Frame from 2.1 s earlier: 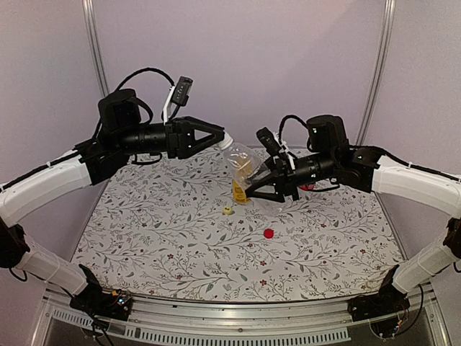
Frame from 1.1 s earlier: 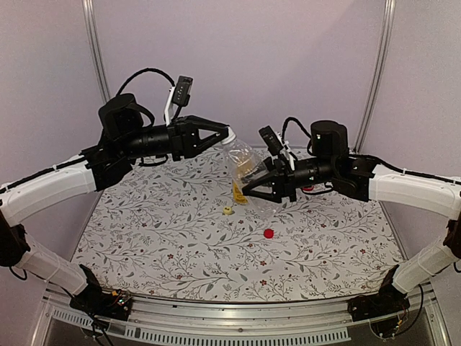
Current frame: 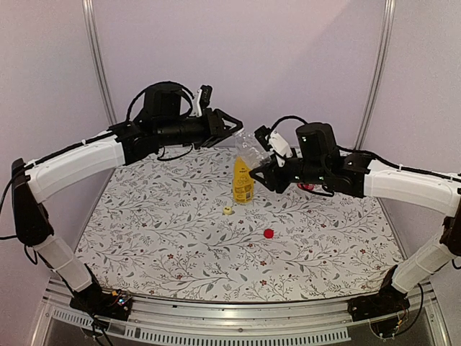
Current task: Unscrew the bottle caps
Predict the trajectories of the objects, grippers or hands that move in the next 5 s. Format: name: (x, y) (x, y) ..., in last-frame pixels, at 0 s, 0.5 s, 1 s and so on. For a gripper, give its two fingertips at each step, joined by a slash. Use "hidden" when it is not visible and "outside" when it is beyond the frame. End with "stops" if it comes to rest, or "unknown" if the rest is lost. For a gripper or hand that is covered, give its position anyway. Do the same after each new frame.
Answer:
clear plastic bottle: (256, 159) (257, 166) (251, 177) (251, 175) (250, 160) (249, 157) (249, 163) (250, 172) (251, 175) (251, 174) (250, 170)
white and blue bottle cap: (237, 130) (232, 136) (225, 142) (225, 138) (227, 125) (227, 127) (225, 135) (223, 139) (223, 137) (224, 135) (225, 133)
robot's left gripper: (235, 131)/(242, 126) (227, 150)/(235, 147) (226, 131)/(224, 138) (227, 132)/(225, 137) (227, 122)/(229, 123) (230, 125)/(235, 122) (213, 131)/(227, 125) (217, 121)/(215, 132) (223, 129)/(220, 139) (227, 129)/(223, 137) (227, 128)/(226, 132)
robot's right gripper: (251, 173)/(260, 165) (248, 184)/(255, 175) (242, 193)/(244, 183) (242, 193)/(243, 182) (241, 177)/(246, 168) (248, 169)/(257, 159) (244, 181)/(251, 171) (240, 191)/(242, 180) (241, 190)/(242, 179) (241, 189)/(241, 179) (241, 185)/(243, 175)

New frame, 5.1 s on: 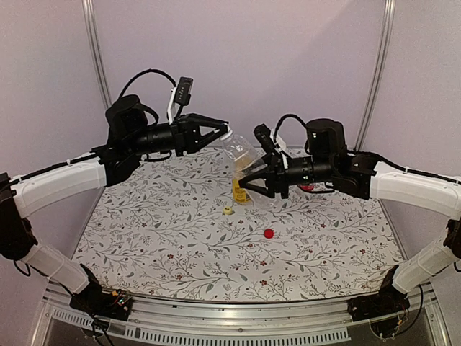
clear plastic bottle: (250, 169) (251, 152) (257, 154) (258, 163) (254, 176) (253, 178) (252, 172) (252, 152) (254, 151) (255, 161) (252, 177)
white and blue bottle cap: (225, 133) (228, 125) (234, 125) (233, 130) (226, 140) (225, 141) (226, 136) (231, 120) (233, 123) (231, 130) (224, 140)
robot's left gripper: (227, 126)/(227, 129) (227, 122)/(231, 119) (222, 126)/(233, 118) (220, 117)/(221, 127) (228, 122)/(223, 135) (230, 127)/(226, 137) (230, 126)/(229, 131) (231, 113)/(235, 111) (232, 122)/(246, 116) (217, 116)/(225, 120) (227, 123)/(222, 135)
robot's right gripper: (241, 181)/(245, 172) (247, 165)/(257, 155) (250, 170)/(258, 160) (250, 181)/(253, 170) (245, 195)/(244, 185) (244, 194)/(243, 184) (243, 189)/(243, 179) (246, 164)/(254, 154) (249, 164)/(259, 154) (247, 173)/(252, 163) (242, 192)/(242, 182)

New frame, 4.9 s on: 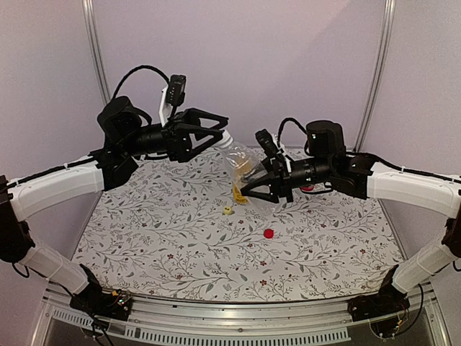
clear plastic bottle: (252, 177) (251, 180) (251, 171) (253, 149) (255, 150) (254, 159) (251, 173) (250, 176) (250, 167) (252, 153) (253, 154)
white and blue bottle cap: (224, 139) (223, 143) (225, 136) (233, 117) (236, 121) (233, 128) (228, 137) (226, 139) (227, 133) (231, 124) (233, 125)
robot's left gripper: (225, 120)/(221, 133) (229, 129)/(224, 138) (229, 127)/(227, 132) (234, 111)/(240, 109) (238, 123)/(252, 118) (219, 120)/(228, 122) (229, 122)/(224, 133) (232, 129)/(228, 137) (232, 113)/(235, 114) (232, 122)/(238, 119) (234, 128)/(246, 120)
robot's right gripper: (242, 191)/(242, 180) (242, 194)/(241, 185) (241, 189)/(241, 180) (247, 162)/(255, 153) (251, 163)/(259, 155) (247, 175)/(252, 166) (242, 191)/(242, 182) (241, 193)/(241, 185) (243, 171)/(247, 163) (252, 167)/(259, 159) (251, 165)/(258, 157)

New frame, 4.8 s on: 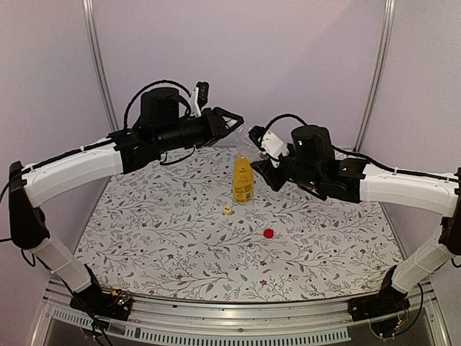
clear plastic bottle: (254, 153) (252, 156) (253, 163) (251, 176) (251, 177) (253, 173) (258, 166) (265, 159) (269, 156) (269, 160) (269, 160)
white and blue bottle cap: (233, 123) (233, 126) (231, 128) (227, 137) (226, 140) (218, 127) (204, 137) (204, 182) (214, 221) (222, 227) (215, 230)
robot's left gripper: (234, 126)/(243, 120) (223, 125)/(238, 119) (224, 116)/(226, 129) (231, 122)/(226, 136) (234, 128)/(231, 136) (231, 120)/(231, 124) (213, 116)/(216, 118) (204, 176)/(209, 179) (218, 219)/(223, 223) (224, 222)/(229, 226) (216, 225)/(222, 229)
robot's right gripper: (253, 164)/(260, 157) (249, 169)/(255, 161) (244, 181)/(246, 172) (242, 192)/(242, 184) (242, 192)/(242, 184) (243, 184)/(244, 176) (248, 180)/(251, 173) (256, 169)/(260, 163) (260, 166)/(264, 161) (261, 171)/(265, 166) (261, 171)/(266, 166)

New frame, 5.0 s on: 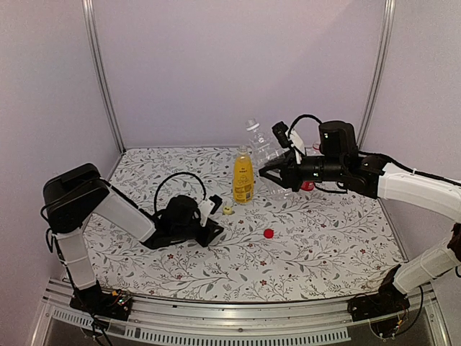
clear plastic bottle: (269, 160) (269, 160) (269, 161) (265, 168) (260, 176) (257, 178) (257, 178) (257, 178) (250, 171) (223, 164) (199, 172)
robot's left gripper: (217, 225)/(222, 229) (213, 224)/(221, 230) (210, 213)/(227, 227) (210, 165)/(228, 181) (223, 111)/(237, 116) (236, 135)/(245, 137) (238, 137)/(246, 139) (239, 139)/(246, 140) (239, 141)/(243, 142) (211, 128)/(219, 130) (191, 145)/(199, 148)
robot's right gripper: (261, 171)/(266, 166) (261, 171)/(265, 166) (261, 172)/(265, 167) (259, 177)/(263, 172) (251, 188)/(253, 182) (249, 189)/(251, 183) (249, 190)/(251, 183) (249, 189)/(251, 183) (247, 193)/(253, 178) (249, 190)/(259, 168) (250, 188)/(263, 167)

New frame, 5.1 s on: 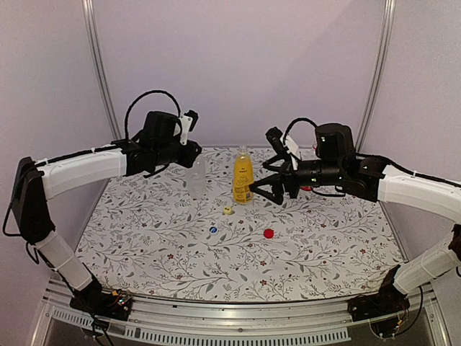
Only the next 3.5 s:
robot's left gripper: (191, 147)/(199, 150) (190, 153)/(197, 155) (191, 156)/(198, 157) (178, 159)/(203, 165) (165, 135)/(191, 140) (132, 107)/(159, 108) (123, 120)/(150, 125) (121, 123)/(149, 129)
robot's right gripper: (250, 188)/(263, 167) (251, 188)/(264, 168) (252, 191)/(265, 170) (252, 190)/(267, 169) (267, 166)/(290, 155) (320, 122)/(349, 123) (343, 118)/(373, 118) (340, 118)/(370, 117)

